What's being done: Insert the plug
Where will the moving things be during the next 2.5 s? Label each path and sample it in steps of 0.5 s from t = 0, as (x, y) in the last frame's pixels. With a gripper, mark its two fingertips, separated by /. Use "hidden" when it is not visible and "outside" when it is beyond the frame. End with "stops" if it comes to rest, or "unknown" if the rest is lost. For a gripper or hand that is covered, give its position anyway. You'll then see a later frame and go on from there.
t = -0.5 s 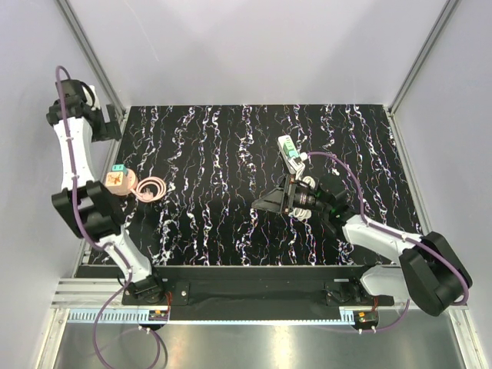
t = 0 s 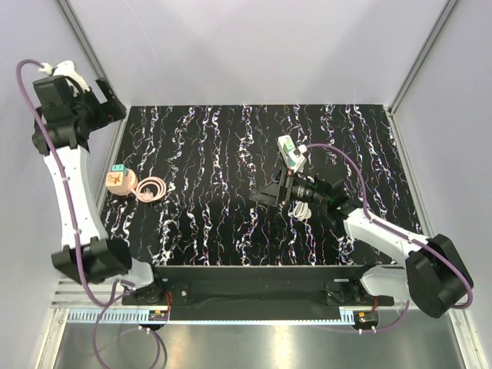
robot's left gripper: (95, 118)/(122, 106) (156, 128)/(149, 113) (141, 138)/(142, 137) (123, 174)/(123, 174) (130, 177)/(130, 177) (199, 167)/(222, 167)
robot's right gripper: (251, 196)/(259, 196) (255, 185)/(267, 184) (253, 187)/(268, 187) (252, 184)/(267, 185) (253, 187)/(268, 187) (270, 187)/(291, 189)

